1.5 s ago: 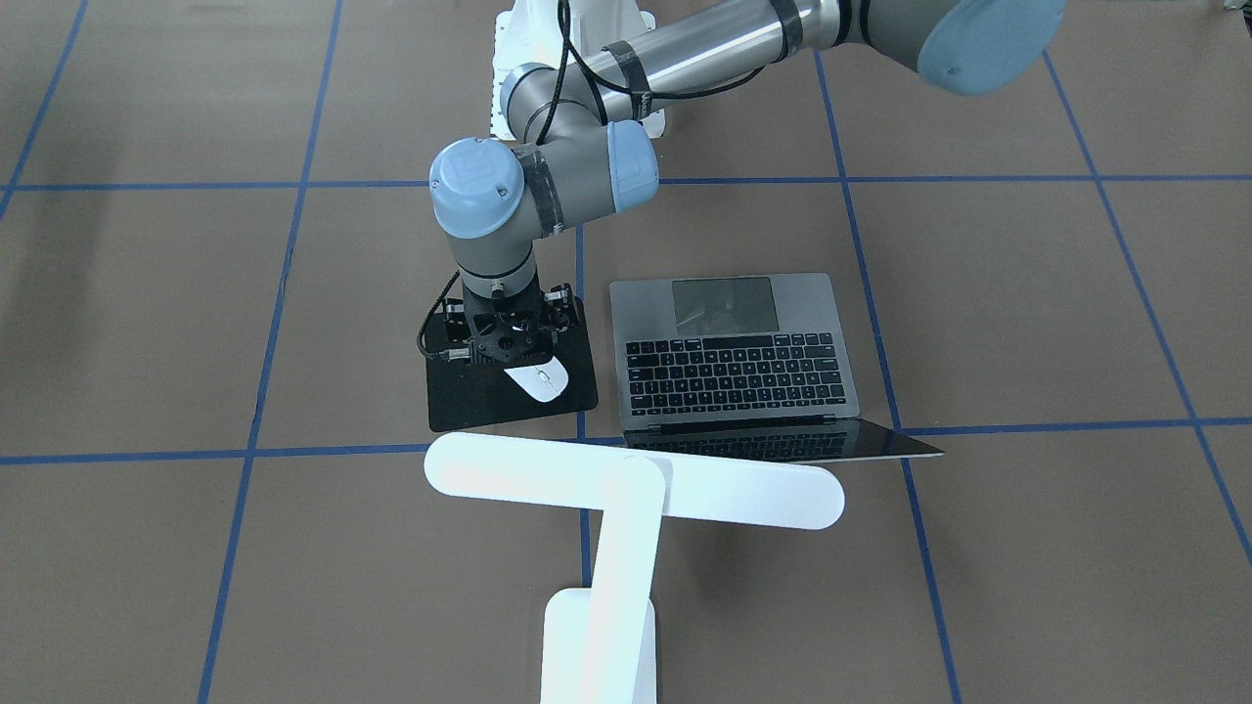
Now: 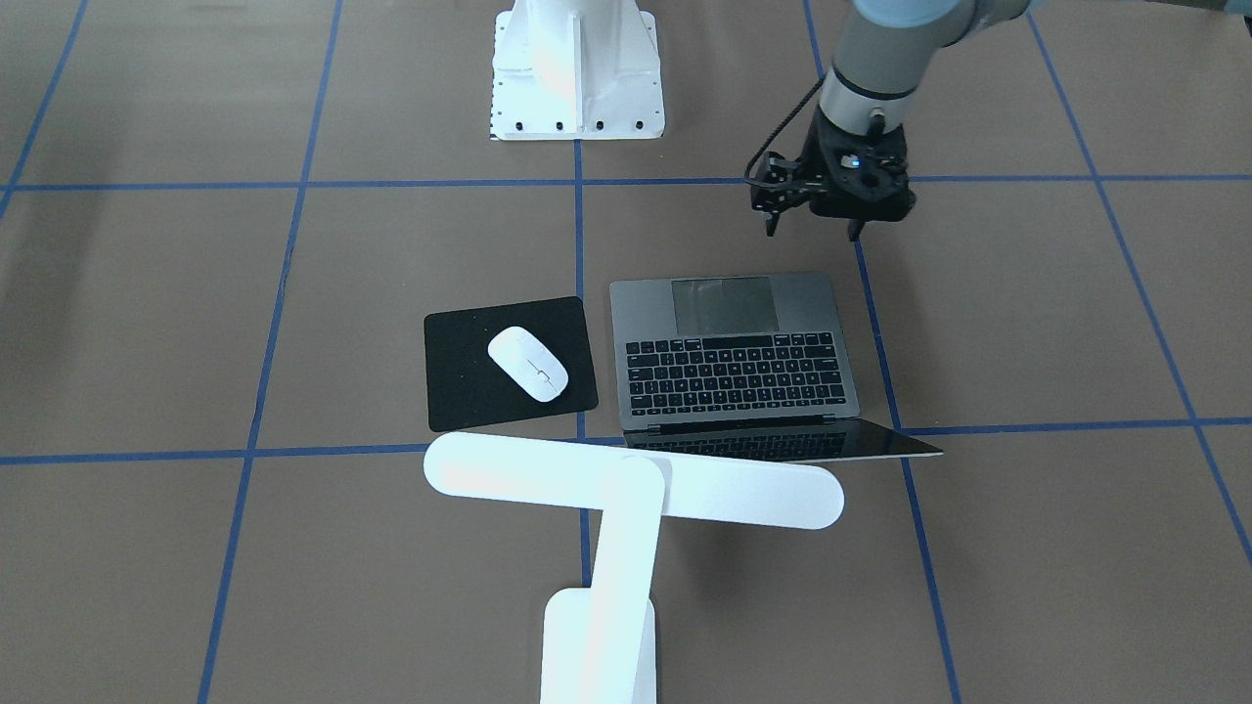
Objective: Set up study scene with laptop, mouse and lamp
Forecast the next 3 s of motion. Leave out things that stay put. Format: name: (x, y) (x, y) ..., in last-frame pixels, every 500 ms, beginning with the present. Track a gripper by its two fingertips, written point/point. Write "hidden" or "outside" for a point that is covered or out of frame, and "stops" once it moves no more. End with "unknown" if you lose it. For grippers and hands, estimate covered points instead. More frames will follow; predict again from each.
robot's left gripper: (847, 237)/(772, 231) (1086, 273)/(1000, 266) outside/(1218, 266) outside outside stops

